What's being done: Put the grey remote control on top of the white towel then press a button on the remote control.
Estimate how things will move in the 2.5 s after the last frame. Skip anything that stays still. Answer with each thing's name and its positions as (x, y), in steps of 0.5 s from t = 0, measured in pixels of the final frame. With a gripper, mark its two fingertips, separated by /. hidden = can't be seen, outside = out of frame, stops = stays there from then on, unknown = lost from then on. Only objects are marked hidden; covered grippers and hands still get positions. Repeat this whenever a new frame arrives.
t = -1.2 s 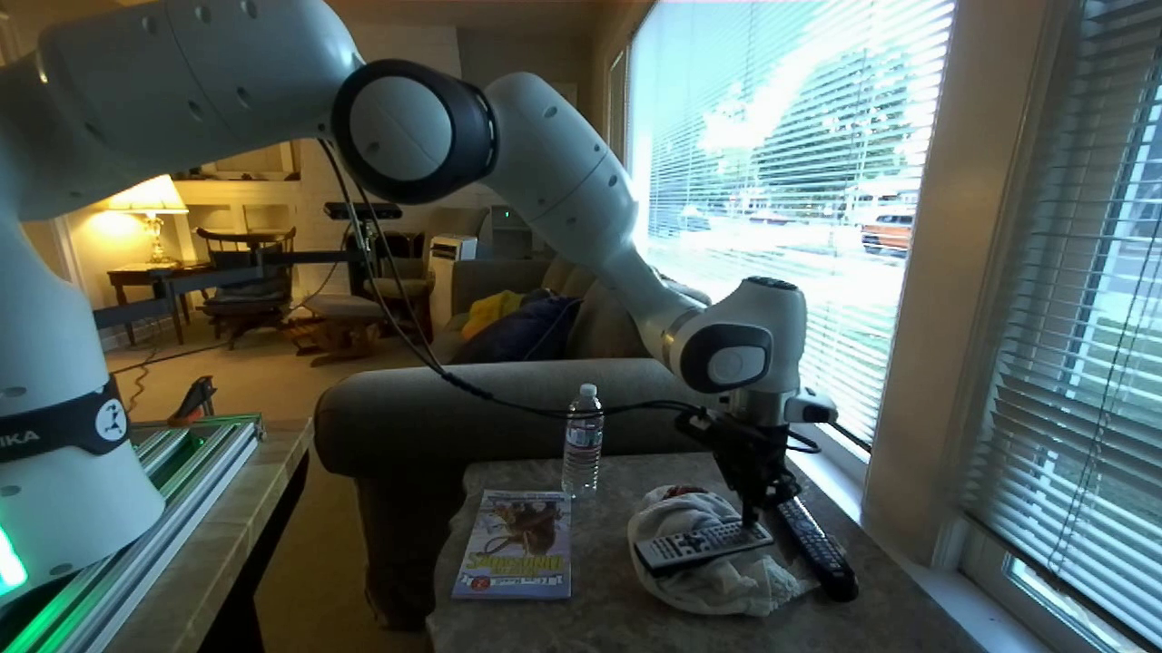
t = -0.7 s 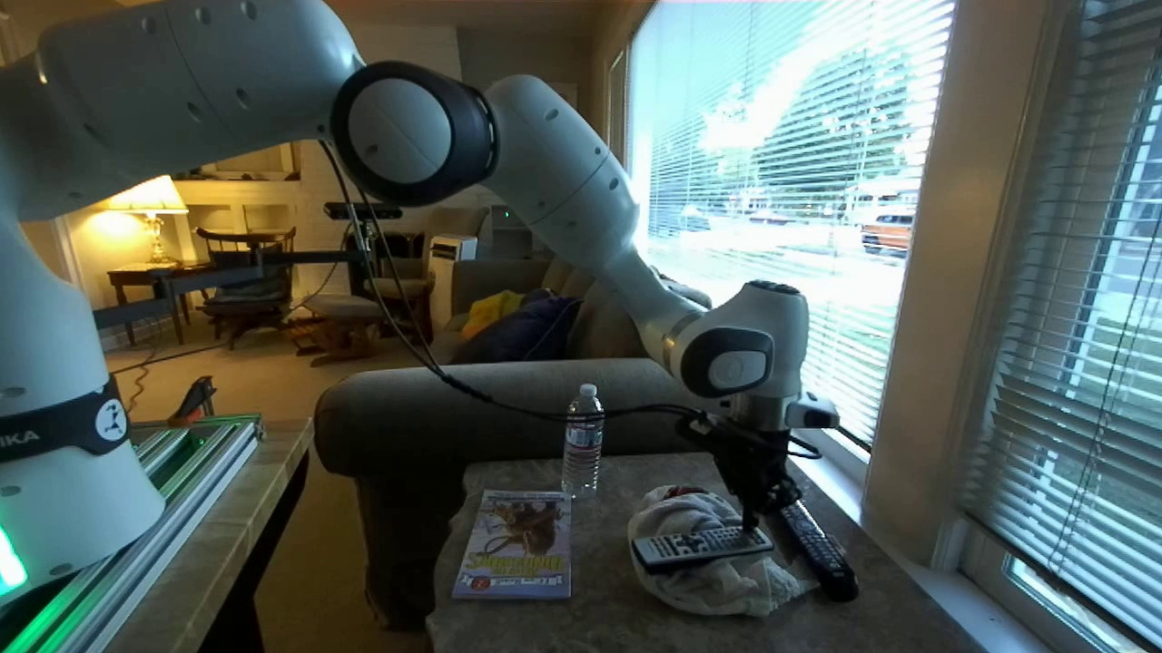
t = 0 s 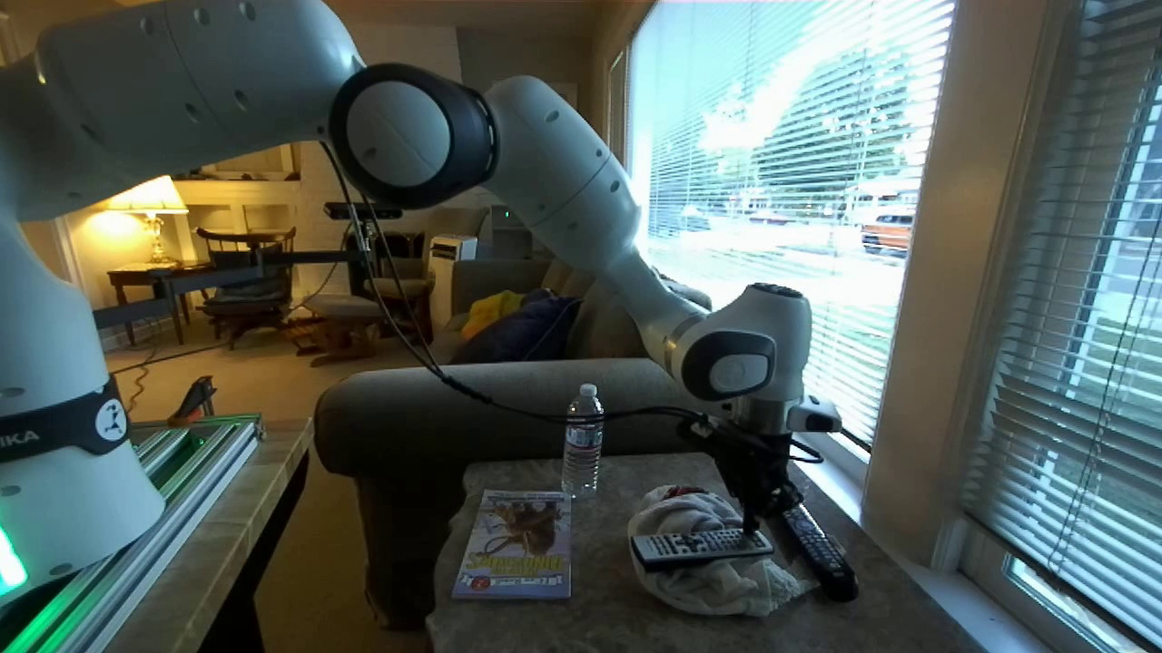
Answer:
gripper: (753, 531)/(752, 530) (753, 531)/(753, 531) (756, 501)/(756, 501) (766, 450)/(766, 450) (764, 434)/(742, 423) (763, 430)/(718, 409)

